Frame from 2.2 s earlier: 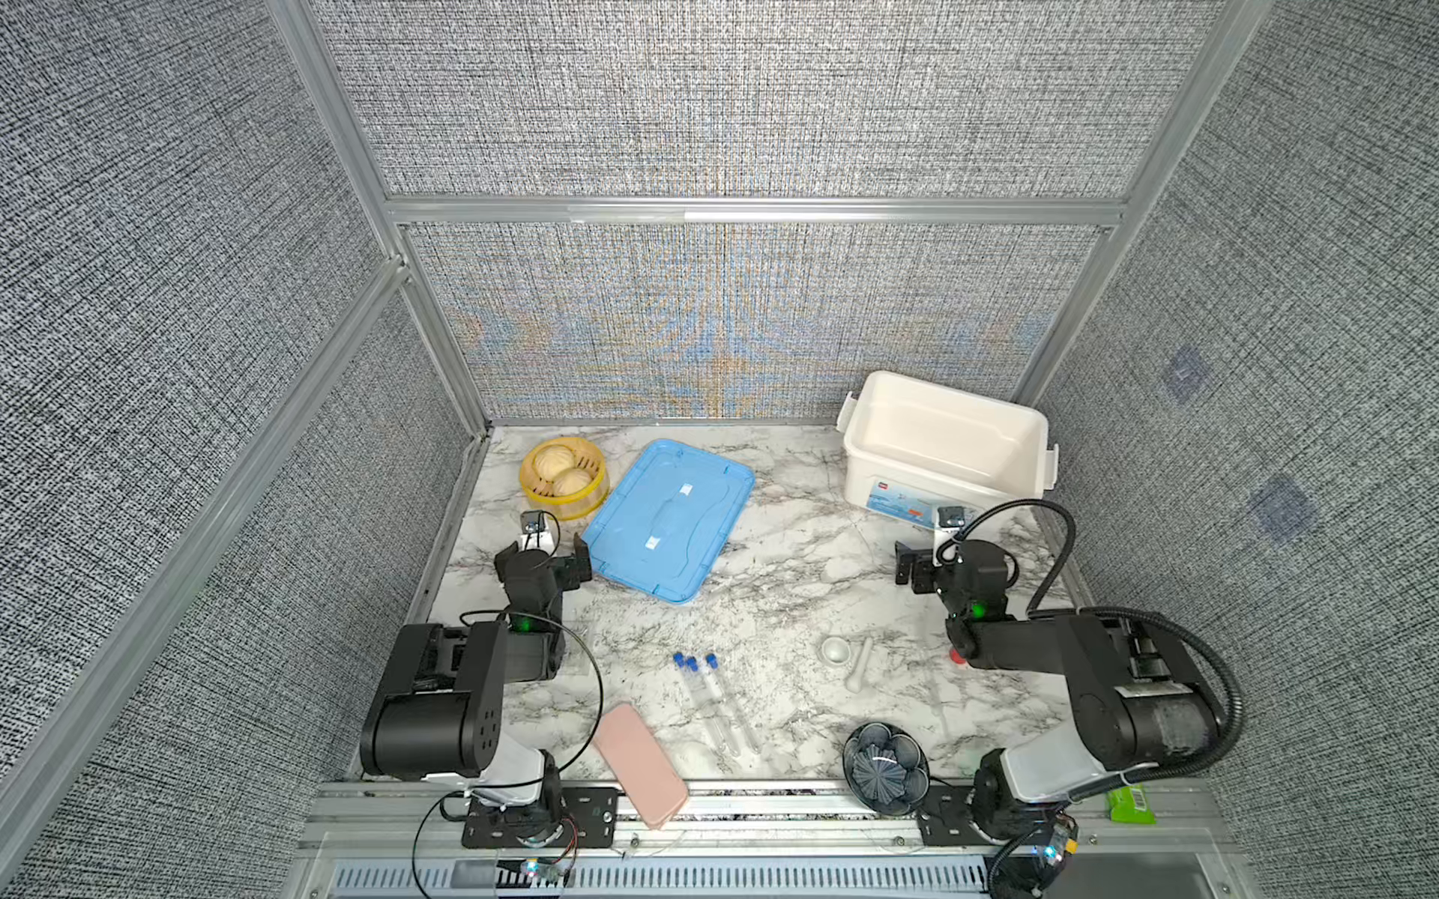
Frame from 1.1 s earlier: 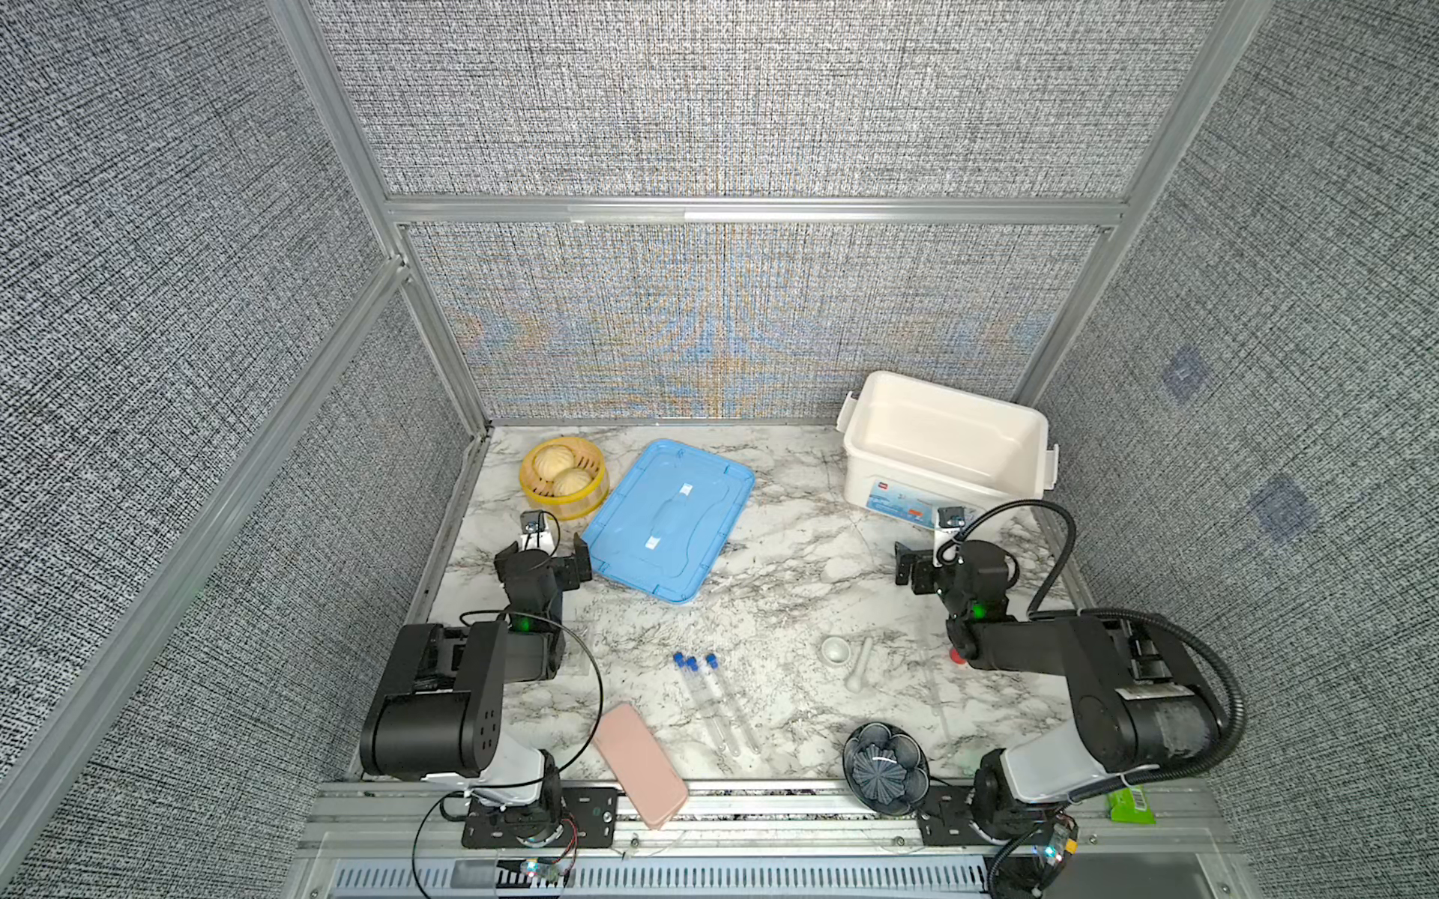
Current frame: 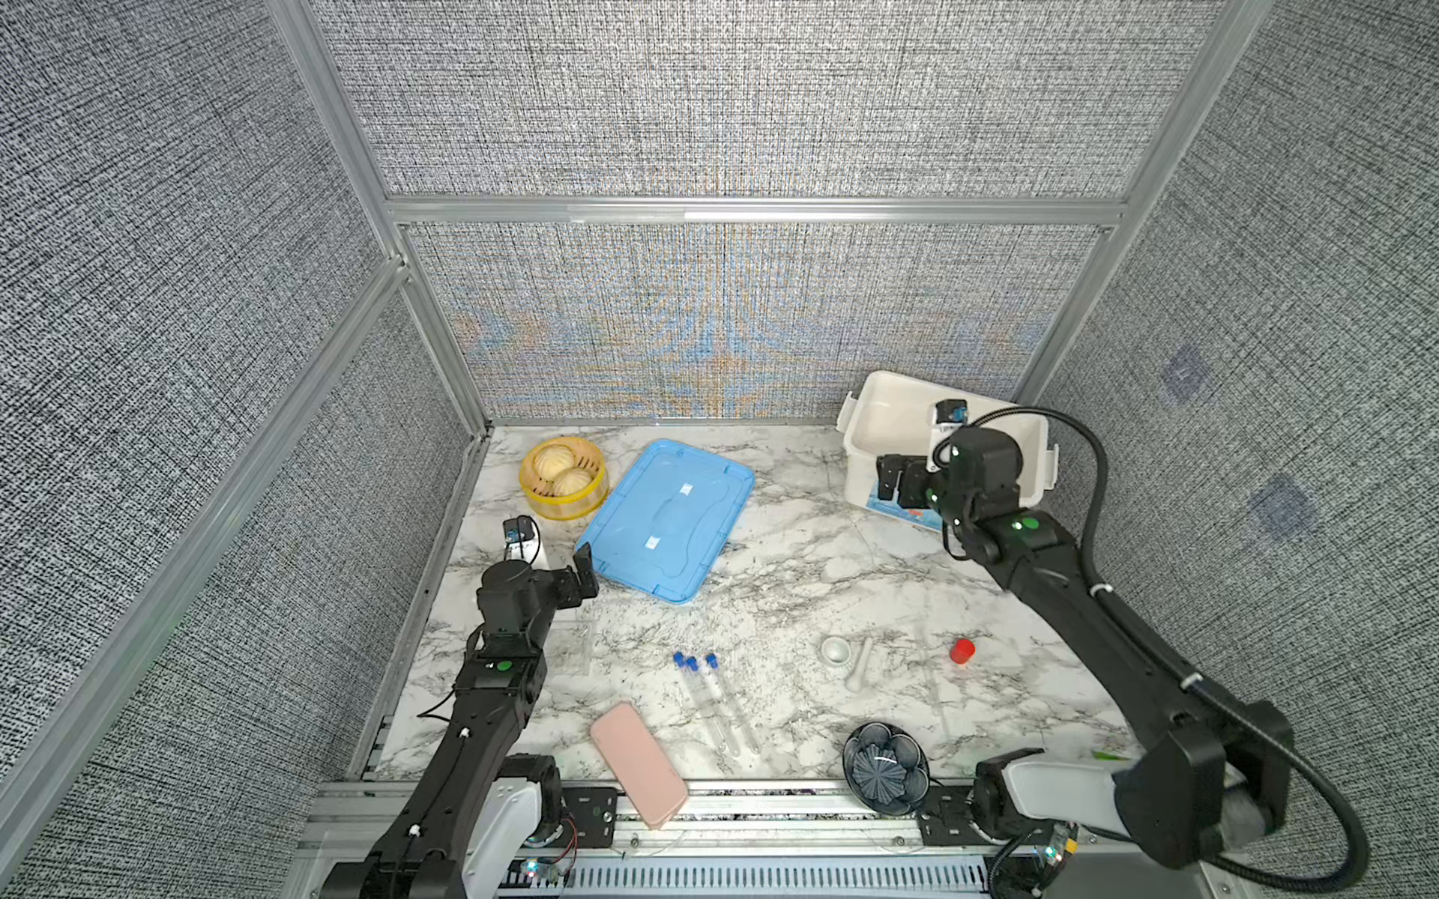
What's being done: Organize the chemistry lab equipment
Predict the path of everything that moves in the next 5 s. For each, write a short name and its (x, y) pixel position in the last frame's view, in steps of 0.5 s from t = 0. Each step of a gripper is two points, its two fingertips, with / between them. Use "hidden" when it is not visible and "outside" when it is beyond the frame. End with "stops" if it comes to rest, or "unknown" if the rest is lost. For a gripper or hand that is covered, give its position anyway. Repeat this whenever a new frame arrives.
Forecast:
white plastic bin: (947, 454) (947, 454) (947, 454) (920, 463) (885, 479) (862, 488) stops
robot's right gripper: (880, 460)/(938, 462) (833, 439)/(884, 440) (810, 450)/(856, 445) (788, 466)/(824, 455) (760, 516)/(792, 499) (732, 549)/(767, 521) (838, 536)/(898, 512) (876, 593)/(931, 593) (841, 641)/(879, 641) (825, 649)/(860, 642) (796, 653)/(828, 638)

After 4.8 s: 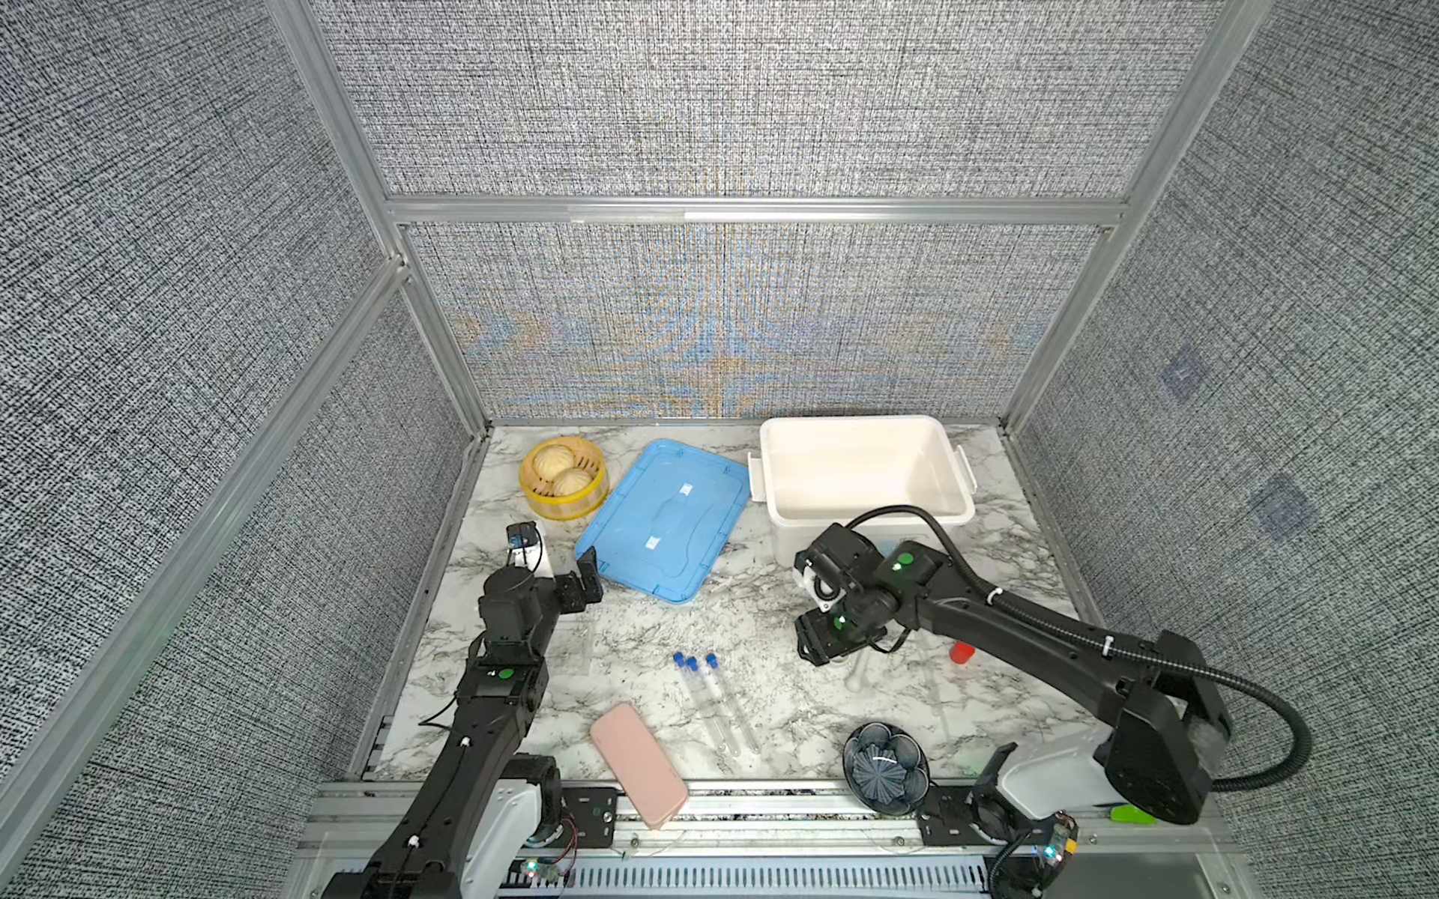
small white mortar dish: hidden hidden (834, 650) (834, 650) hidden hidden (828, 496) (818, 495) (809, 494) hidden hidden
robot's right gripper: (801, 653)/(835, 639) (812, 650)/(845, 639) (837, 661)/(863, 657) (838, 653)/(856, 651) (841, 647)/(843, 647) (837, 577)/(838, 576) (835, 474)/(836, 474) (819, 477)/(820, 477) (811, 504)/(812, 504) (813, 527)/(813, 526) (808, 539)/(809, 539)

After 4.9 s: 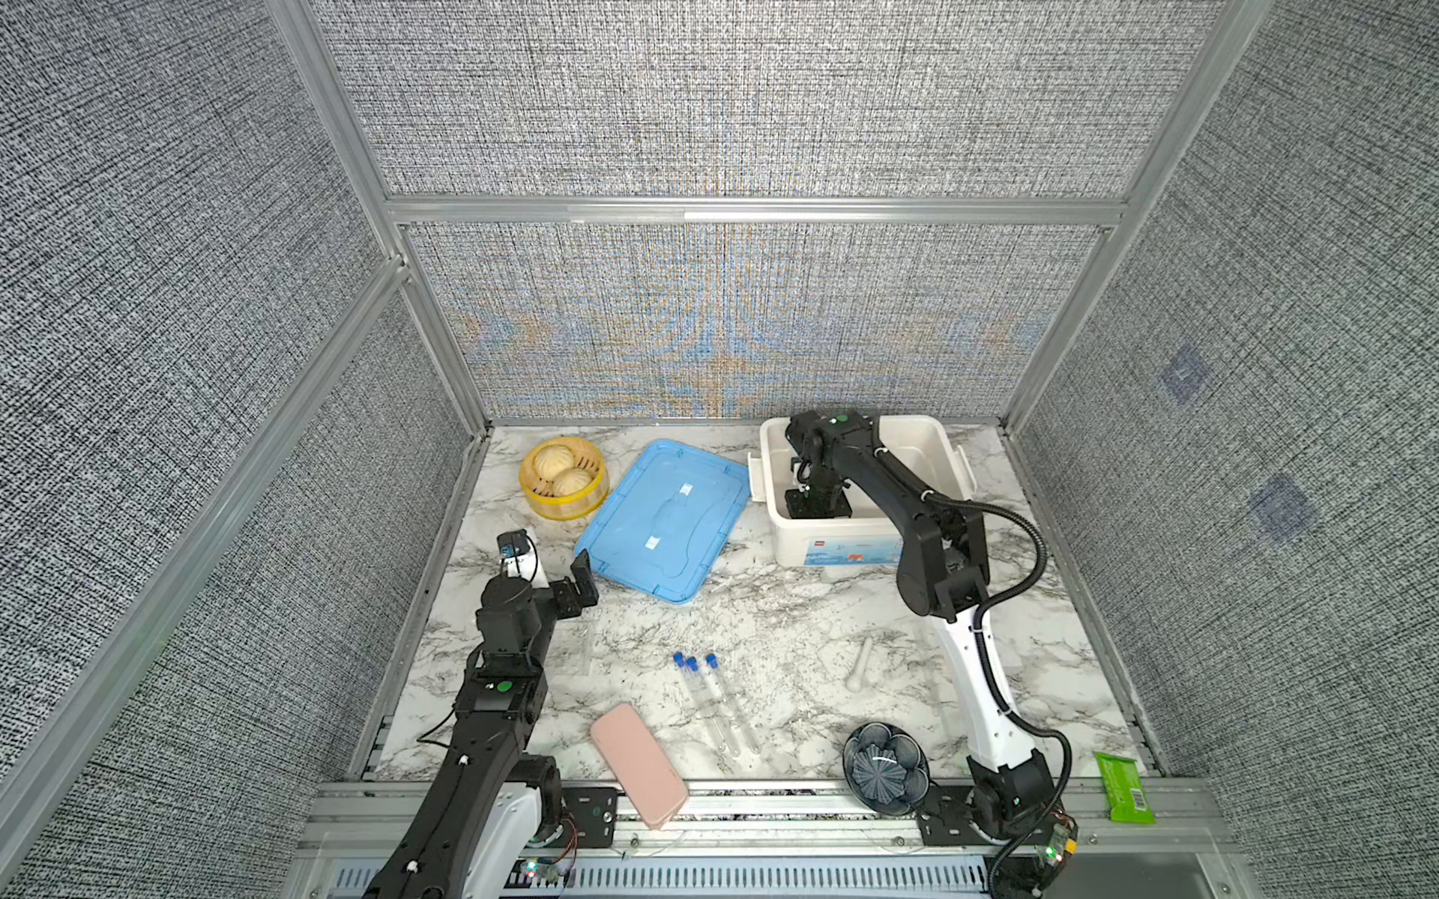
robot's right gripper: (808, 536)/(809, 536) (802, 533)/(815, 532) (815, 498)/(833, 497) (855, 486)/(876, 485) (893, 582)/(916, 584) (850, 657)/(877, 663) (845, 674)/(873, 682) (857, 682)/(872, 685) (855, 670)/(865, 672) (849, 664)/(858, 664) (851, 668)/(852, 668)

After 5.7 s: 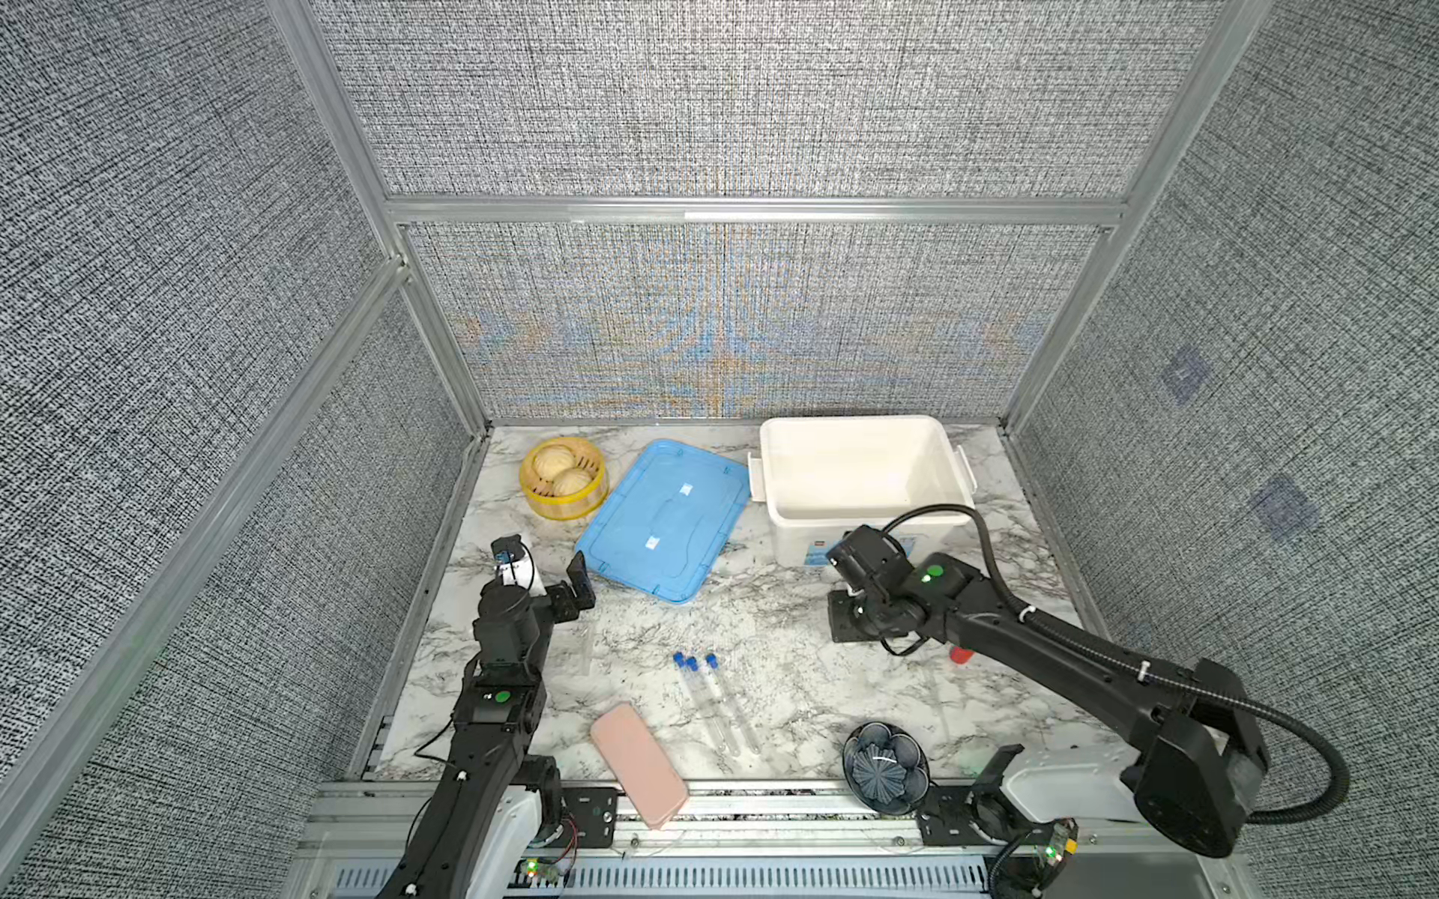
small white pestle: hidden (857, 474) (885, 476) hidden hidden hidden hidden (902, 517) stops
robot's right gripper: (841, 621)/(844, 621) (849, 510)/(852, 509) (878, 473)/(881, 473) (905, 507)/(907, 506) (902, 526)/(904, 525) (896, 518)/(916, 512) (903, 488)/(926, 483) (941, 508)/(968, 507) (922, 616)/(946, 619) (907, 626)/(922, 632) (918, 621)/(933, 627)

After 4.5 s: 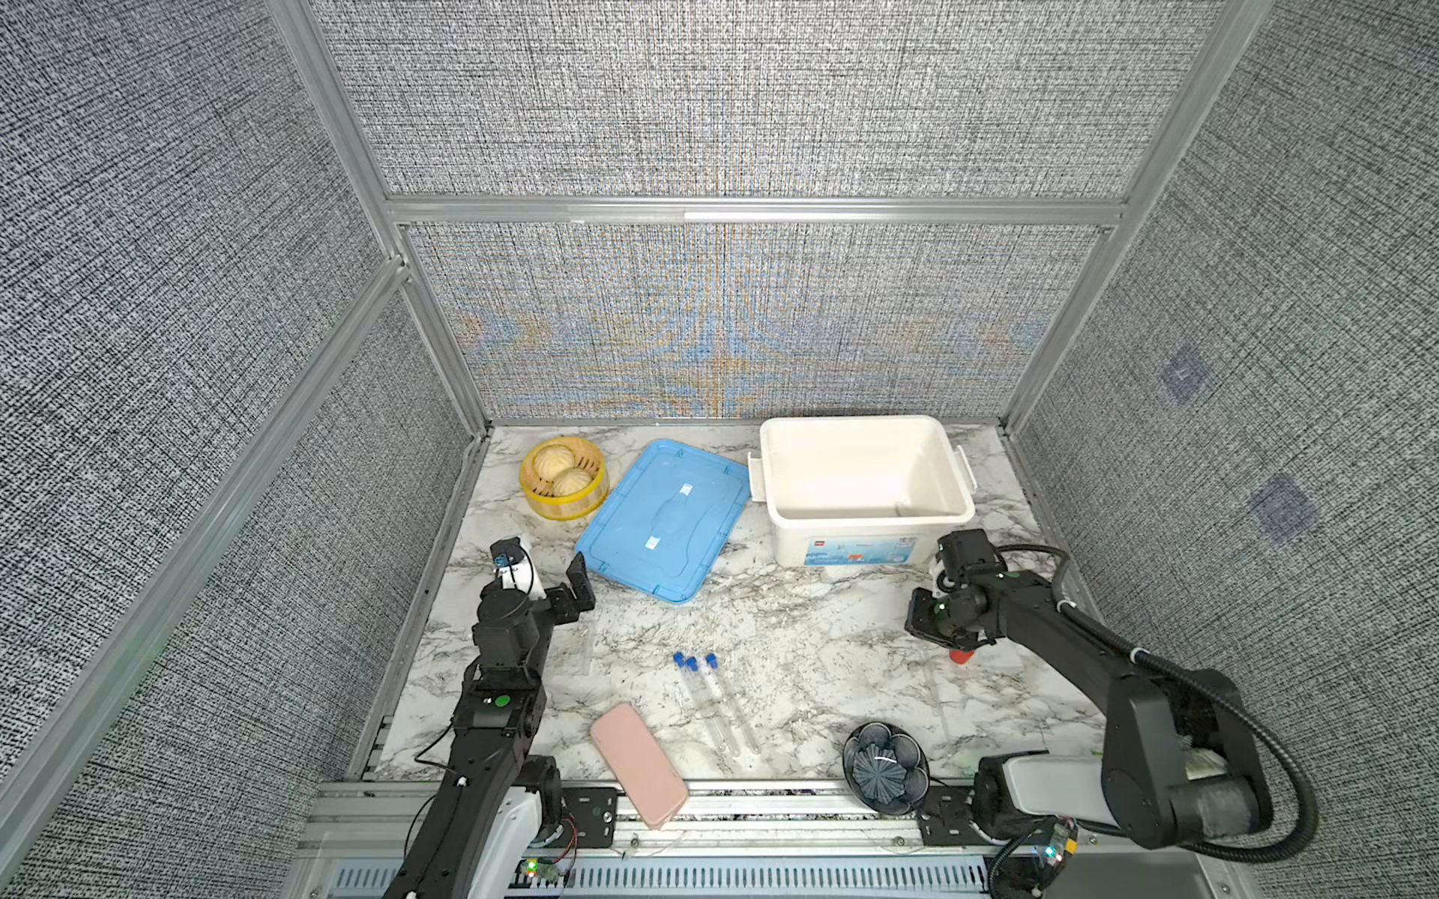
clear plastic pipette: (933, 679) (933, 679) (933, 679) (933, 679) (933, 679) (933, 678) (931, 672) (925, 610) (904, 532) (882, 490) (879, 494)
robot's right gripper: (907, 626)/(922, 632) (918, 621)/(933, 627) (911, 627)/(926, 633) (921, 622)/(927, 625) (926, 619)/(933, 622) (913, 624)/(926, 629) (924, 621)/(927, 622) (934, 544)/(937, 545) (922, 458)/(924, 459) (896, 427)/(897, 428) (900, 450)/(901, 451)

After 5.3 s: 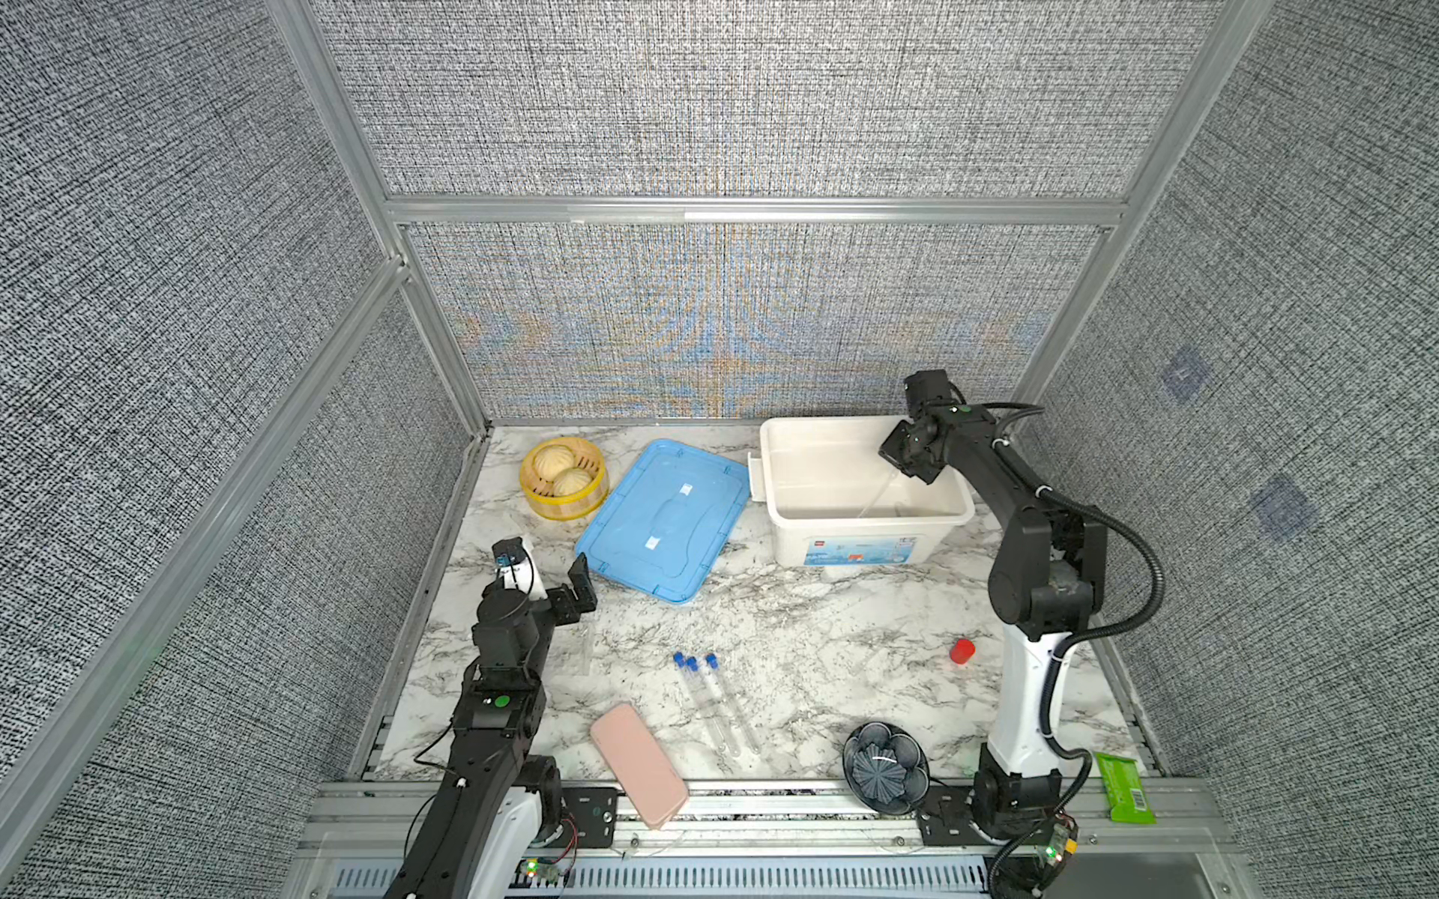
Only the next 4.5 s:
robot's right gripper: (901, 462)/(902, 463) (895, 464)/(897, 464) (896, 488)/(902, 491) (889, 460)/(907, 468) (888, 447)/(912, 455) (917, 474)/(957, 483) (929, 540)/(989, 570) (863, 628)/(906, 651) (850, 667)/(881, 689) (859, 672)/(867, 678)

